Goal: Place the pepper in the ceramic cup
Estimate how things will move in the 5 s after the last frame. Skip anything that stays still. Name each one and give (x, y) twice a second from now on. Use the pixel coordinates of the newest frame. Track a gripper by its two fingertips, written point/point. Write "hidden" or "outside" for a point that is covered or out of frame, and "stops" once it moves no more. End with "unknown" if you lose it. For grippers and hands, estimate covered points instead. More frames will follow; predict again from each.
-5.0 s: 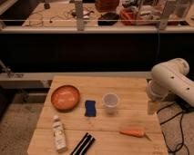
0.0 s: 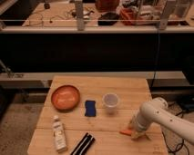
orange pepper with green stem: (134, 133) (133, 130) (132, 126) (131, 122) (129, 118) (128, 115) (127, 111) (126, 107) (125, 103) (124, 101) (122, 100)
robot's right gripper: (132, 136)/(127, 123) (131, 130)/(130, 128) (132, 129)/(131, 126) (132, 125)/(131, 123) (131, 121)/(130, 118) (131, 115)/(130, 113) (130, 108)/(128, 106) (126, 102)/(125, 100) (122, 101)/(121, 99) (121, 101)/(119, 99) (119, 99)/(118, 96)

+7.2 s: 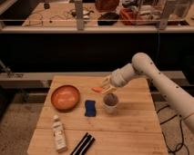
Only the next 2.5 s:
orange pepper with green stem: (102, 91) (102, 94) (104, 96) (105, 97) (105, 97) (108, 102)
robot's right gripper: (100, 89)/(100, 87) (99, 92)/(99, 90) (102, 94)/(101, 92) (104, 98)/(101, 89) (108, 103)/(101, 84) (108, 103)/(102, 85)

